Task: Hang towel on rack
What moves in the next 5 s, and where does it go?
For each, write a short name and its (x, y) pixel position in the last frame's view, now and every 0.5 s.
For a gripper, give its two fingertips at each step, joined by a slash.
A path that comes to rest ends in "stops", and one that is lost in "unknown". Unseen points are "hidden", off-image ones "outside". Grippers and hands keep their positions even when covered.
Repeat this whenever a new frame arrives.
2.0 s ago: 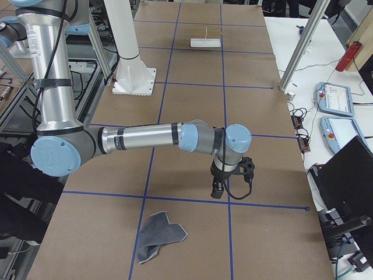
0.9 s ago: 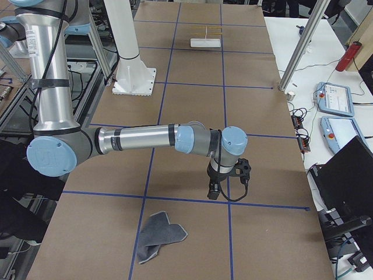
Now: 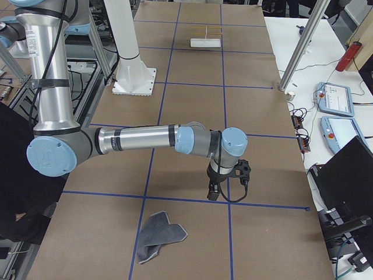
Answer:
gray and blue towel: (157, 235) (157, 235) (157, 235) (157, 235) (157, 235) (157, 235) (157, 235) (157, 235) (162, 232) (176, 225) (191, 214)
left gripper: (212, 200)/(213, 197) (217, 196)/(218, 192) (211, 204)/(211, 200) (196, 220)/(196, 216) (180, 236)/(181, 232) (168, 243)/(170, 240) (163, 253)/(164, 250) (160, 258)/(161, 254) (164, 251)/(164, 248) (178, 239)/(179, 237) (195, 224)/(196, 222)

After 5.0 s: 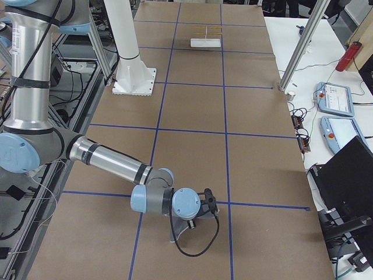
gray and blue towel: (188, 218) (229, 172) (254, 130) (239, 99) (227, 77) (222, 73) (217, 70) (214, 68) stops
left gripper: (192, 228)/(192, 226) (237, 177)/(238, 174) (263, 131)/(264, 129) (243, 99)/(245, 97) (229, 76)/(230, 75) (223, 73)/(224, 71) (218, 69)/(219, 67) (214, 66)/(215, 65) (211, 65)/(213, 63) stops
right gripper: outside outside outside outside (229, 39)/(235, 39) (226, 46)/(232, 45) (223, 53)/(230, 50) (222, 54)/(229, 52) (221, 55)/(227, 54) stops

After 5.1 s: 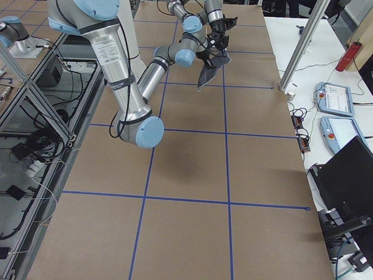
gray and blue towel: (212, 68) (218, 52) (224, 36) (220, 33) (215, 29) (213, 29) (211, 30) (210, 31) (211, 32) stops
left gripper: (210, 66)/(212, 65) (211, 85)/(212, 83) (212, 104)/(213, 101) (216, 113)/(217, 111) (220, 123)/(221, 120) (222, 126)/(223, 123) (223, 127)/(224, 124) (222, 136)/(222, 133) (217, 153)/(218, 149) (213, 170)/(214, 166) (208, 183)/(209, 180)
right gripper: (221, 54)/(224, 54) (223, 37)/(226, 37) (225, 20)/(227, 20) (221, 16)/(223, 16) (218, 12)/(220, 12) (214, 11)/(216, 11) (211, 13)/(213, 13) (209, 13)/(211, 13) outside outside outside

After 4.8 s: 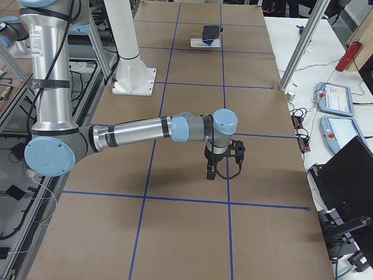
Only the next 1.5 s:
left gripper: (210, 180)/(211, 177) (205, 189)/(206, 186) (202, 195)/(202, 191) (199, 199)/(200, 195)

